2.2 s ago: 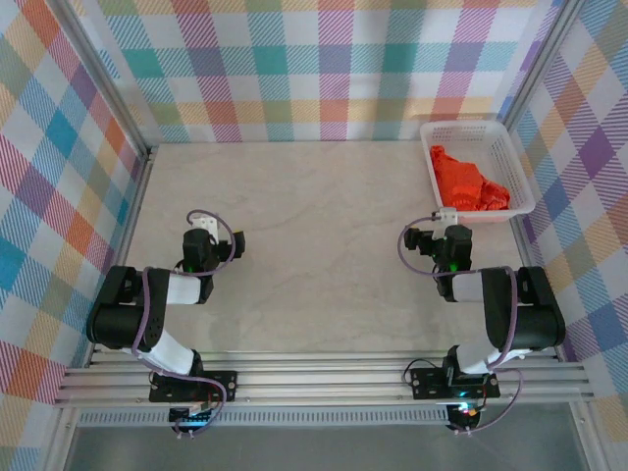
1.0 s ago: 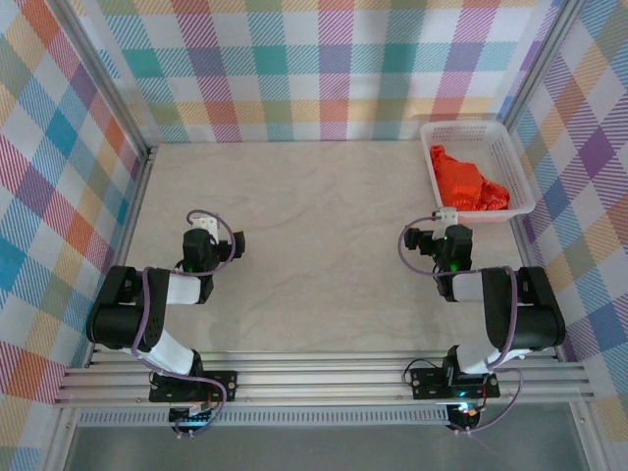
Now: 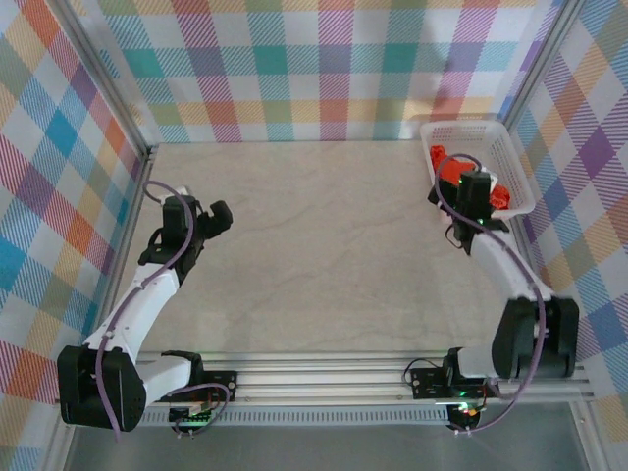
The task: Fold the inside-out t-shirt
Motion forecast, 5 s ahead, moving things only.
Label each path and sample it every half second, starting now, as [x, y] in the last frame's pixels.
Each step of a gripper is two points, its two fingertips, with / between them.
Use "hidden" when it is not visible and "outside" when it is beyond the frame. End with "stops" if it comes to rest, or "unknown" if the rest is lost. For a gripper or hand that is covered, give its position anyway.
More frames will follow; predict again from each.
orange t-shirt: [465, 184] [465, 184] [465, 183] [430, 178] [365, 174] [305, 225] [305, 225] [305, 225] [305, 225] [305, 225] [306, 213]
robot's left gripper: [188, 224]/[220, 209] [197, 235]/[227, 218] [200, 233]/[228, 215] [213, 231]/[237, 215] [218, 231]/[241, 215] [235, 250]/[258, 237] [234, 288]/[257, 277] [243, 300]/[257, 292] [244, 300]/[247, 299] [253, 279]/[266, 271] [255, 276]/[271, 267]
robot's right gripper: [443, 188]/[474, 205] [450, 172]/[476, 189] [463, 185]/[463, 185] [459, 145]/[459, 145] [365, 107]/[365, 107] [360, 180]/[380, 182] [350, 213]/[369, 216] [366, 216]/[382, 220] [362, 217]/[371, 220] [365, 216]/[365, 216] [364, 217]/[364, 217]

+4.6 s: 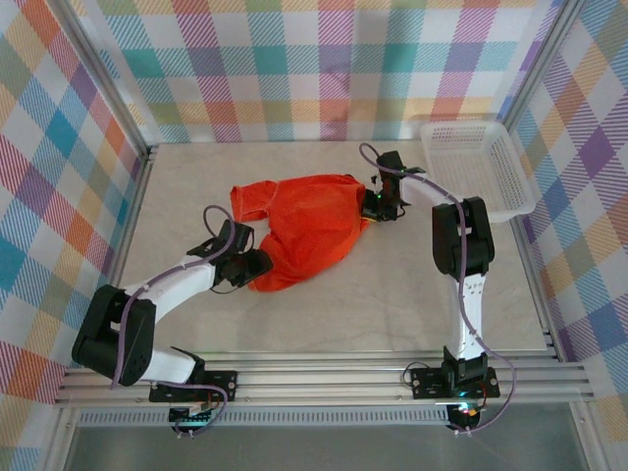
orange t-shirt: [305, 225] [307, 210] [308, 194] [310, 203] [312, 228] [312, 235] stops
robot's left gripper: [254, 274]/[268, 266] [258, 278]/[268, 272] [242, 209]/[242, 209] [154, 152]/[154, 152] [197, 173]/[197, 173] [233, 230]/[246, 226] [254, 292]/[264, 289] [260, 287]/[268, 284] [264, 279]/[264, 279] [254, 245]/[254, 245] [253, 248]/[253, 248]
robot's right gripper: [365, 217]/[365, 217] [364, 217]/[364, 217] [372, 194]/[372, 194] [432, 148]/[432, 148] [410, 167]/[410, 167] [390, 205]/[408, 210] [393, 238]/[409, 244] [392, 235]/[408, 241] [393, 233]/[408, 238] [390, 239]/[404, 244] [385, 244]/[401, 251]

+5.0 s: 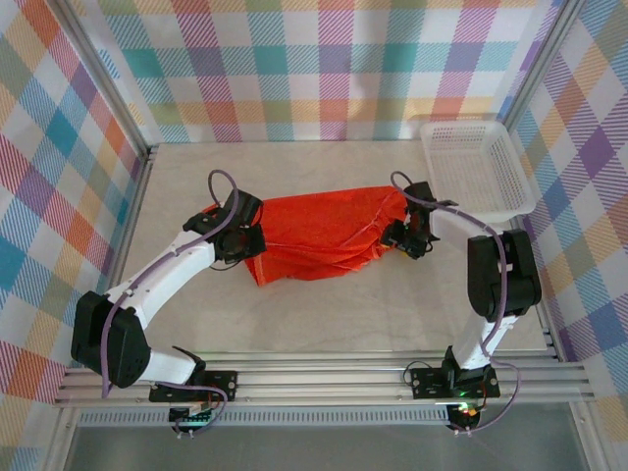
orange t-shirt: [309, 233] [309, 233] [312, 230] [307, 226] [299, 222] [300, 225] [321, 232] [324, 230] [324, 230] [316, 230] [309, 226]
robot's left gripper: [253, 248]/[253, 248] [253, 250]/[253, 250] [248, 246]/[249, 246] [190, 130]/[190, 130] [97, 110]/[97, 110] [165, 102]/[165, 102] [220, 159]/[223, 158] [214, 177]/[239, 168] [238, 230]/[259, 219] [224, 271]/[245, 258] [219, 292]/[240, 277]
robot's right gripper: [385, 244]/[401, 252] [385, 245]/[394, 250] [393, 234]/[393, 234] [433, 131]/[433, 131] [495, 111]/[495, 111] [452, 96]/[452, 96] [378, 128]/[383, 129] [365, 158]/[385, 164] [354, 235]/[375, 241] [363, 247]/[385, 254] [351, 210]/[372, 215]

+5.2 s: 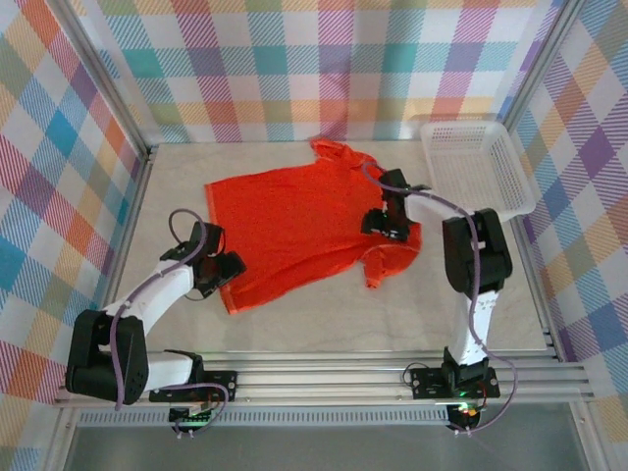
orange t-shirt: [308, 224] [317, 227] [325, 231] [331, 233] [331, 233] [331, 233] [331, 233] [332, 232] [333, 231] [335, 229] [345, 229]
robot's left gripper: [216, 285]/[238, 270] [192, 261]/[209, 242] [174, 272]/[183, 249] [176, 275]/[180, 254] [176, 273]/[180, 254] [176, 273]/[180, 254] [176, 273]/[180, 254] [176, 272]/[180, 254] [175, 271]/[180, 254] [185, 275]/[191, 255] [230, 273]/[241, 254]
robot's right gripper: [368, 232]/[390, 237] [346, 221]/[365, 222] [249, 263]/[267, 256] [230, 283]/[243, 277] [237, 280]/[237, 280] [231, 290]/[242, 284] [230, 306]/[243, 297] [232, 305]/[240, 300] [238, 298]/[238, 298] [280, 271]/[281, 271] [337, 284]/[337, 284]

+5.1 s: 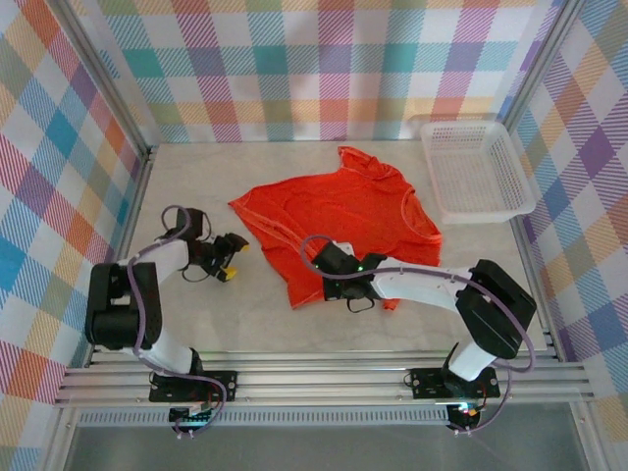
orange t-shirt: [346, 229] [346, 229] [346, 229] [340, 237] [333, 244] [335, 243] [341, 241] [344, 239] [344, 239] [324, 239] [298, 240]
robot's left gripper: [237, 269]/[248, 250] [262, 253]/[272, 241] [273, 247]/[273, 247] [252, 272]/[252, 272] [252, 285]/[252, 285] [251, 282]/[251, 282] [248, 270]/[248, 270] [273, 263]/[273, 263] [277, 245]/[278, 245] [280, 154]/[280, 154] [277, 177]/[277, 176]
robot's right gripper: [336, 285]/[336, 285] [325, 281]/[325, 281] [326, 283]/[327, 282] [334, 286]/[340, 286] [279, 266]/[299, 257] [280, 268]/[288, 263] [324, 233]/[324, 233] [346, 242]/[361, 240] [301, 266]/[303, 266] [313, 226]/[321, 228] [349, 218]/[362, 222]

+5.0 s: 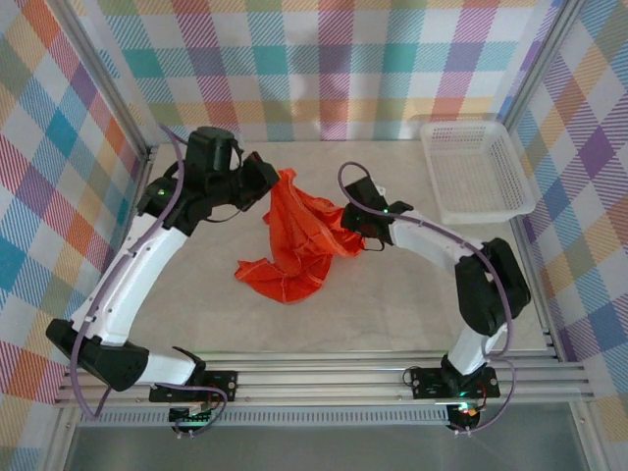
orange t-shirt: [298, 240] [284, 238] [271, 235] [270, 218] [285, 232] [270, 238] [269, 236] [296, 231] [336, 226] [341, 239] [341, 239]
robot's left gripper: [277, 178]/[277, 177] [284, 187]/[284, 187] [288, 171]/[288, 171] [275, 147]/[276, 147] [285, 156]/[285, 156] [288, 154]/[288, 154] [259, 156]/[259, 156] [235, 197]/[235, 197] [241, 213]/[252, 205] [305, 226]/[321, 222] [334, 243]/[350, 244]
robot's right gripper: [348, 218]/[362, 222] [305, 225]/[306, 225] [278, 236]/[282, 237] [318, 216]/[327, 219] [311, 215]/[327, 220] [266, 220]/[294, 228] [304, 234]/[304, 234] [312, 189]/[313, 189] [358, 182]/[358, 183] [362, 193]/[363, 194] [367, 191]/[367, 192]

